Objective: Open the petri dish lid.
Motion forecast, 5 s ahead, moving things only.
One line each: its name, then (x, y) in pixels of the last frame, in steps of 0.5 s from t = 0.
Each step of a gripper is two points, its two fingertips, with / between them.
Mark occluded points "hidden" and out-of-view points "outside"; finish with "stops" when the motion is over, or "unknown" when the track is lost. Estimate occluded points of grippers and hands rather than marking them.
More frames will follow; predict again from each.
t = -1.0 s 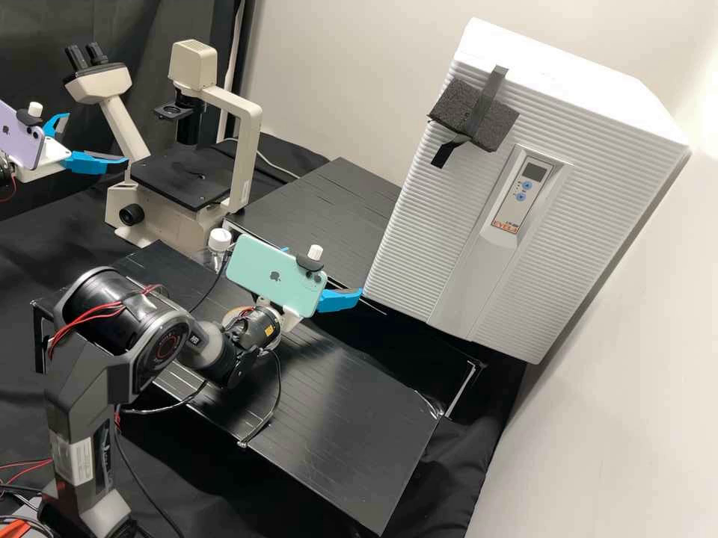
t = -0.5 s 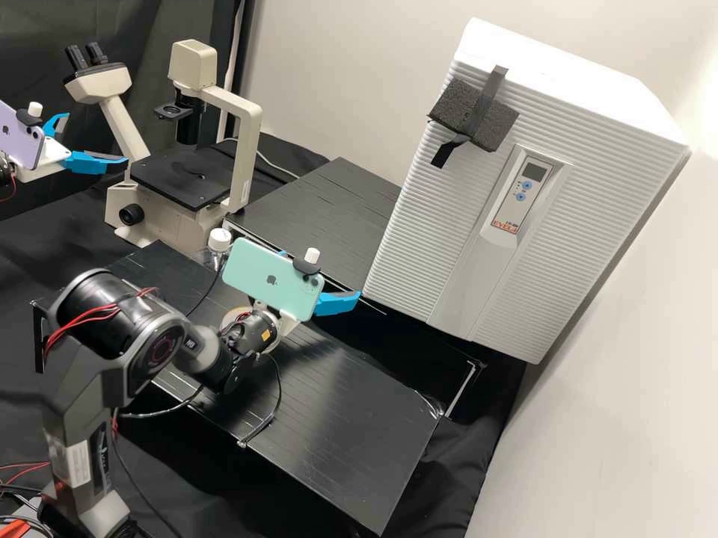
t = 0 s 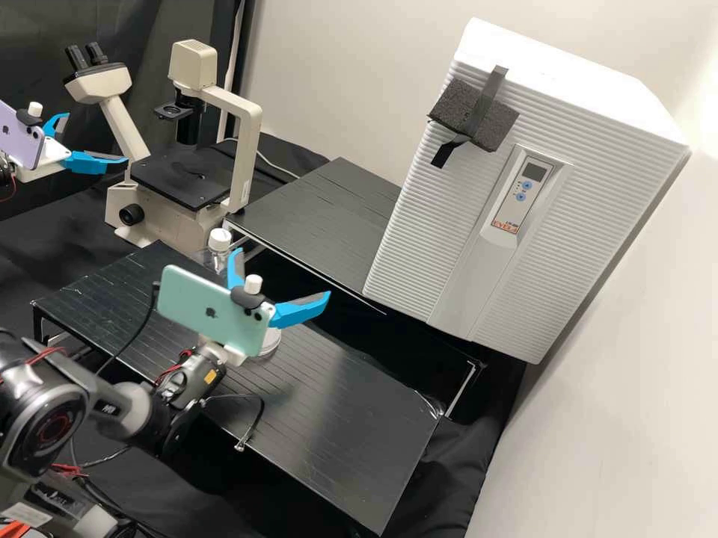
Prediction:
robot's right gripper: (324, 304)/(238, 260) (293, 298)/(198, 262) (301, 326)/(214, 289) (291, 328)/(201, 293) (291, 333)/(202, 298) (283, 326)/(216, 298) (289, 329)/(223, 301) (290, 327)/(223, 299) (290, 328)/(209, 295) (289, 326)/(198, 286) (291, 336)/(203, 296)

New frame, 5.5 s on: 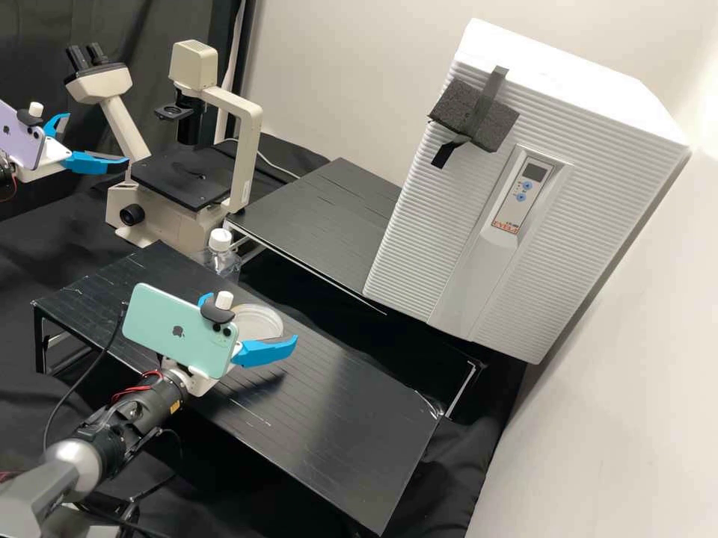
clear petri dish lid: (256, 325) (256, 325) (256, 325) (258, 325) (260, 323) (262, 321) (290, 333) (322, 354) (330, 366) stops
robot's right gripper: (291, 343)/(205, 300) (287, 345)/(205, 299) (281, 337)/(219, 303) (287, 339)/(228, 304) (291, 338)/(232, 302) (294, 341)/(235, 302) (311, 346)/(253, 297) (346, 377)/(295, 327) (351, 382)/(304, 330) (354, 389)/(311, 335) (354, 400)/(298, 330)

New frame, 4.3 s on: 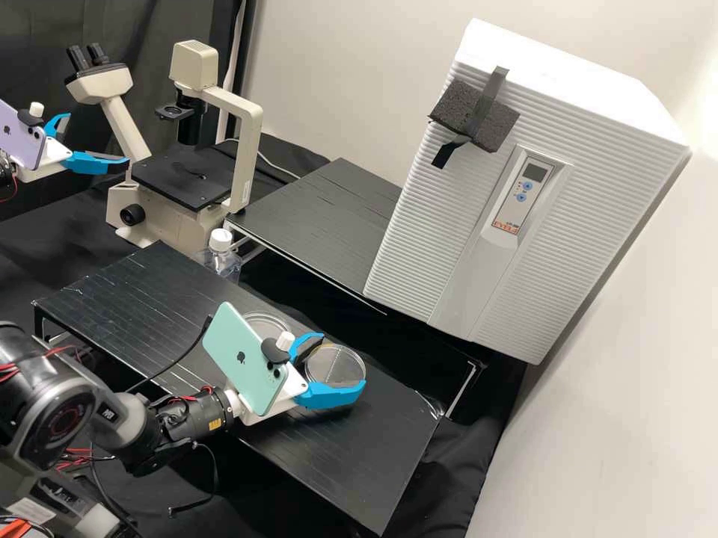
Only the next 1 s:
robot's right gripper: (354, 388)/(311, 334) (355, 400)/(299, 329) (352, 399)/(296, 329)

